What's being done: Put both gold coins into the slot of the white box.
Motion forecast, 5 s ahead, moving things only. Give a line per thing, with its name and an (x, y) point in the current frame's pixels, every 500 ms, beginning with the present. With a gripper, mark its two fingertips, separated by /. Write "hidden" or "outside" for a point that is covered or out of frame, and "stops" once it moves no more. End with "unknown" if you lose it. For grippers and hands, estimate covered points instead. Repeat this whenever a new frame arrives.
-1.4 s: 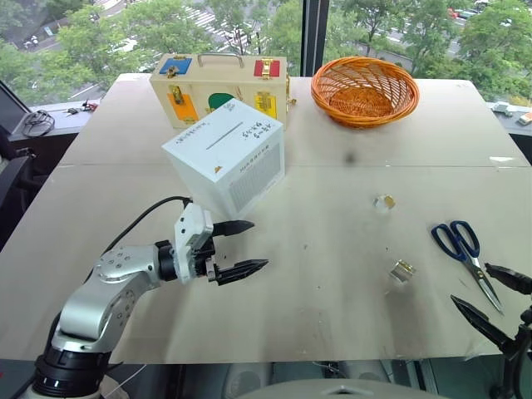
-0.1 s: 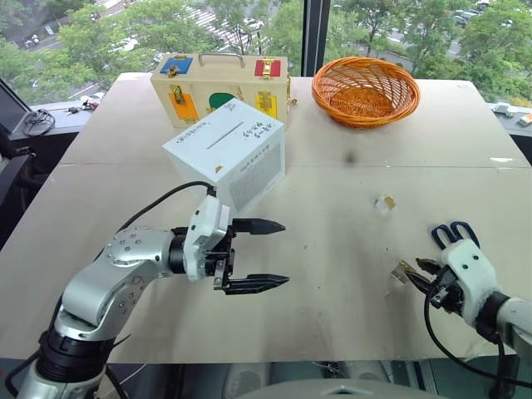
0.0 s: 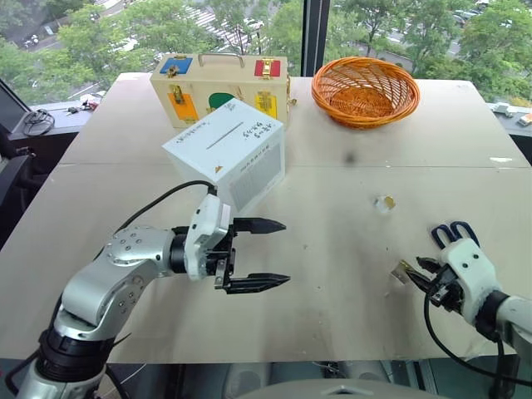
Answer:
gold coin: (406, 266) (388, 254) (369, 243) (347, 237) (326, 237) (325, 235) (326, 234) (328, 235) (330, 235) (310, 192) (283, 138)
left gripper: (287, 227)/(291, 278) (300, 228)/(303, 269) (313, 228)/(314, 260) (324, 229)/(324, 254) (322, 234)/(326, 249) (321, 233)/(327, 243) (324, 233)/(330, 243) (326, 233)/(331, 243) (327, 234)/(333, 244) (307, 189)/(311, 195) (281, 138)/(285, 142)
right gripper: (405, 270)/(416, 257) (388, 259)/(396, 247) (370, 248)/(376, 238) (349, 241)/(353, 233) (329, 242)/(331, 233) (327, 240)/(330, 231) (330, 239)/(333, 230) (331, 240)/(335, 231) (333, 241)/(338, 232) (348, 247)/(358, 224) (364, 242)/(386, 201)

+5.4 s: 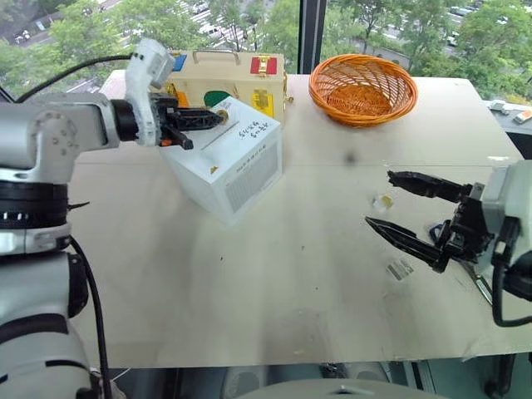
gold coin: (388, 201) (388, 201) (388, 201) (388, 201) (387, 199) (386, 196) (382, 194) (348, 197) (330, 203) (326, 209) (322, 215)
left gripper: (220, 116)/(224, 120) (221, 125)/(224, 129) (222, 127)/(230, 134) (271, 172)/(278, 207) (283, 190)/(291, 231) (282, 199)/(294, 237) (284, 204)/(297, 238) (303, 194)/(309, 217) (314, 194)/(317, 210) (316, 199)/(318, 212) (318, 205)/(318, 214)
right gripper: (365, 218)/(387, 173) (362, 216)/(386, 173) (362, 218)/(386, 174) (375, 207)/(396, 186) (381, 202)/(396, 191) (384, 200)/(393, 193) (381, 199)/(387, 194) (349, 203)/(354, 196) (331, 210)/(336, 202) (326, 216)/(331, 207) (322, 222)/(327, 213)

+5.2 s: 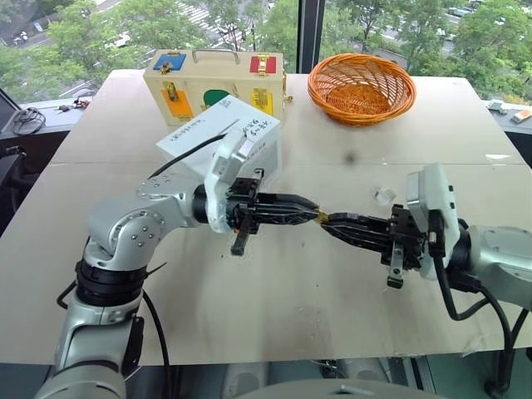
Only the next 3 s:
gold coin: (320, 217) (318, 221) (291, 170) (206, 91) (219, 122) hidden hidden
left gripper: (319, 208)/(318, 215) (318, 214)/(317, 219) (287, 164)/(288, 168) (208, 85)/(209, 88) (219, 116)/(221, 119) (228, 116)/(235, 120) (261, 199)/(266, 213)
right gripper: (320, 224)/(325, 215) (319, 229)/(325, 219) (342, 235)/(361, 187) (367, 214)/(397, 155) (355, 214)/(385, 153) (353, 216)/(382, 157) (401, 248)/(433, 204)

